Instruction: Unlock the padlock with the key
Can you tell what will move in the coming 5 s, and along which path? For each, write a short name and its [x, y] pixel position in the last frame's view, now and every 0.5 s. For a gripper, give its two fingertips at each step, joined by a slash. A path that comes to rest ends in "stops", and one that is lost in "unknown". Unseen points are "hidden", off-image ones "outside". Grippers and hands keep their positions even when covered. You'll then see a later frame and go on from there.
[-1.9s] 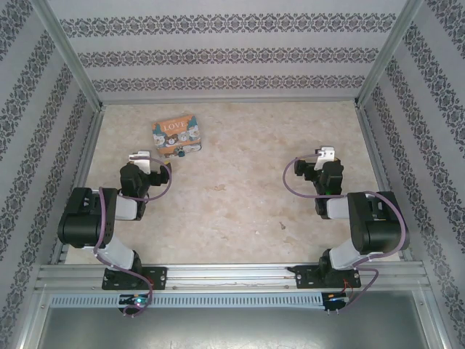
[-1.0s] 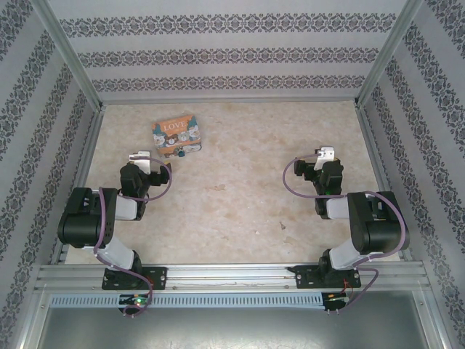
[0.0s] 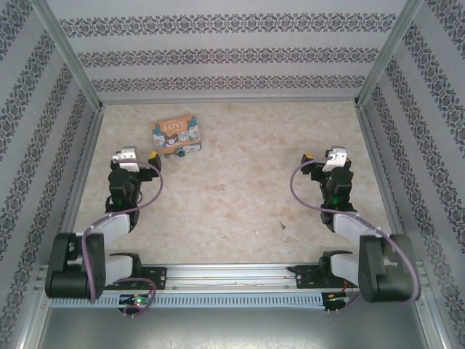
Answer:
orange LOVE tin box: [177, 135] [177, 135] [177, 135] [177, 135] [178, 135] [182, 136] [201, 143] [221, 159] [228, 163] [234, 167] [237, 169]
small blue padlock: [181, 153] [181, 153] [181, 153] [181, 153] [182, 153] [184, 153] [199, 161] [217, 176] [223, 181] [229, 186] [232, 188]
robot's left gripper: [126, 155]/[153, 153] [124, 141]/[147, 132] [137, 142]/[156, 131] [151, 142]/[165, 132] [156, 141]/[166, 135] [160, 140]/[169, 136] [179, 143]/[188, 141] [198, 155]/[208, 155] [213, 164]/[222, 164] [210, 163]/[223, 164] [196, 155]/[213, 157]
robot's right gripper: [310, 153]/[336, 156] [303, 154]/[326, 159] [290, 170]/[307, 177] [289, 177]/[306, 185] [289, 179]/[306, 187] [289, 179]/[306, 187] [289, 180]/[307, 188] [290, 182]/[308, 190] [291, 186]/[310, 196] [291, 188]/[310, 199] [287, 197]/[304, 206]

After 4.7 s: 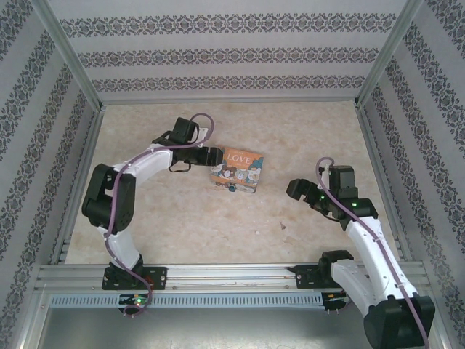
small metal key: [283, 225] [283, 225] [283, 225] hidden hidden hidden hidden hidden hidden [250, 192] [245, 190]
robot's left gripper: [205, 158]/[221, 160] [190, 165]/[208, 168] [180, 190]/[197, 190] [180, 194]/[197, 193] [180, 197]/[197, 196] [180, 197]/[196, 196] [180, 197]/[196, 196] [179, 196]/[196, 195] [184, 192]/[198, 189] [204, 187]/[211, 185] [229, 186]/[236, 186]
robot's right gripper: [289, 189]/[308, 199] [285, 201]/[300, 209] [282, 216]/[294, 221] [284, 228]/[292, 232] [280, 226]/[288, 229] [280, 228]/[284, 229] [281, 227]/[281, 227] [277, 224]/[277, 224] [267, 213]/[267, 213] [252, 197]/[252, 197] [248, 195]/[248, 195]

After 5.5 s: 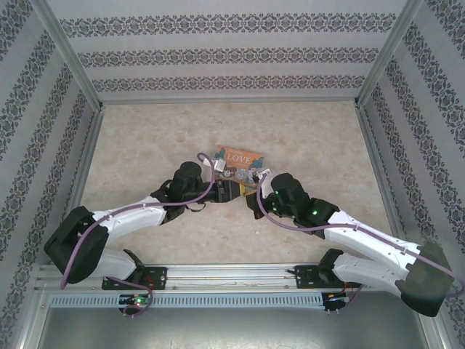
small metal key: [243, 192] [244, 191] [243, 191] [241, 193] [240, 193] hidden hidden hidden [216, 182] [214, 180] [220, 181]
robot's left gripper: [239, 190]/[244, 190] [244, 187]/[244, 187] [241, 185]/[241, 185] [240, 188]/[240, 188] [240, 190]/[240, 190] [239, 188]/[240, 189] [205, 169]/[214, 168] [195, 180]/[202, 169] [207, 182]/[213, 171] [212, 176]/[213, 176] [206, 170]/[206, 170]
robot's right gripper: [246, 197]/[246, 197] [246, 196]/[247, 196] [248, 193]/[257, 189] [243, 199]/[248, 192] [241, 198]/[243, 196] [241, 198]/[241, 198] [247, 192]/[248, 192] [238, 184]/[238, 184] [220, 185]/[220, 185] [218, 182]/[218, 182] [219, 187]/[228, 173]

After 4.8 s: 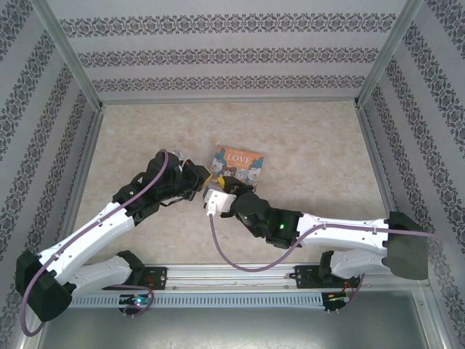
small metal key: [217, 177] [226, 187] [224, 187] [222, 184] [222, 182] [229, 181] [240, 180] [245, 174] stops
robot's left gripper: [211, 175]/[211, 174] [208, 168]/[208, 168] [221, 168]/[221, 168] [225, 171]/[225, 171] [225, 172]/[225, 172] [217, 168]/[225, 173] [201, 177]/[218, 183] [206, 190]/[224, 195] [215, 195]/[230, 199] [222, 191]/[234, 194] [225, 191]/[235, 193]
robot's right gripper: [216, 185]/[219, 179] [228, 187]/[240, 171] [226, 188]/[230, 183] [224, 187]/[225, 184] [224, 184]/[224, 184] [228, 182]/[228, 182] [245, 179]/[245, 179] [249, 173]/[249, 173] [251, 175]/[251, 175] stops

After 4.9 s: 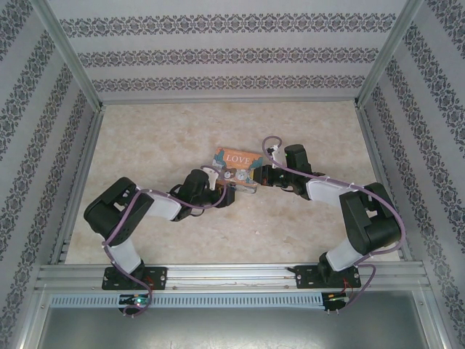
orange LOVE tin box: [237, 169] [239, 170] [240, 170] [242, 170] [244, 169] [246, 167] [247, 169] [247, 171] [246, 173] stops
small metal key: [247, 173] [248, 174] [246, 176] [246, 177] [246, 178] [246, 179] [247, 180] [251, 184] [252, 191] [249, 200] [249, 205]
robot's left gripper: [224, 191]/[234, 194] [227, 189]/[236, 191] [228, 188]/[236, 190] [229, 187]/[237, 188] [231, 186]/[238, 187] [234, 185]/[239, 186] [234, 186]/[237, 187] [234, 188]/[237, 188] [235, 190]/[238, 189] stops
robot's right gripper: [252, 176]/[252, 176] [253, 176]/[253, 176] [250, 179]/[251, 179] [250, 181]/[250, 181] [250, 181]/[250, 181] [250, 181]/[250, 181] [251, 183]/[251, 183] [255, 177]/[255, 177] [256, 193]/[256, 193] [250, 207]/[250, 207] [252, 210]/[252, 210]

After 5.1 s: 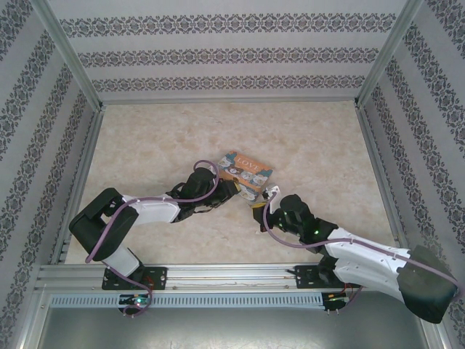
small metal key: [249, 204] [247, 201] [245, 198] [244, 197] [242, 195] [242, 196] [244, 197] [244, 197] [244, 196] stops
robot's right gripper: [252, 208]/[252, 208] [250, 207]/[250, 207] [248, 204]/[249, 204] [248, 202]/[248, 202] [246, 201]/[246, 201] [244, 198]/[244, 198] [247, 204]/[248, 204] [249, 202]/[249, 202] [247, 200]/[247, 200] stops

